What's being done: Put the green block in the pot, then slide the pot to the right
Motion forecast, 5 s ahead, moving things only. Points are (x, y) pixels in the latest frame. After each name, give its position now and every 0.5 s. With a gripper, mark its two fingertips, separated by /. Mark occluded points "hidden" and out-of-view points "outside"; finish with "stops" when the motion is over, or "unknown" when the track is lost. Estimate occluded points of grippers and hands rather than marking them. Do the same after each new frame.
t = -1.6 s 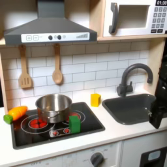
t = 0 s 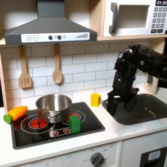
gripper: (112, 114)/(125, 110) (92, 111)/(105, 108) (78, 110)/(91, 107) (70, 113)/(83, 110) (66, 117)/(80, 114) (66, 122)/(80, 119) (66, 126)/(79, 123) (65, 127)/(79, 124) (66, 129)/(79, 126) (69, 129)/(79, 126) (71, 128)/(78, 126)

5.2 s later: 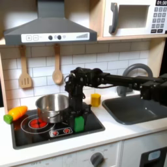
green block: (79, 124) (76, 110) (73, 98) (65, 96) (61, 97) (58, 98) (57, 108) (55, 109) (55, 109) (57, 109) (69, 109)
silver pot: (54, 108) (54, 108) (54, 108) (54, 108) (54, 108) (54, 108) (54, 108) (54, 108) (54, 108) (55, 109) (65, 107)
gripper: (72, 127)/(79, 125) (68, 112)/(75, 110) (65, 100)/(72, 98) (56, 98)/(63, 96) (53, 98)/(60, 97) (51, 100)/(58, 99) (48, 101)/(60, 98) (49, 103)/(62, 100) (52, 106)/(64, 103) (54, 108)/(67, 105) (62, 112)/(75, 109)

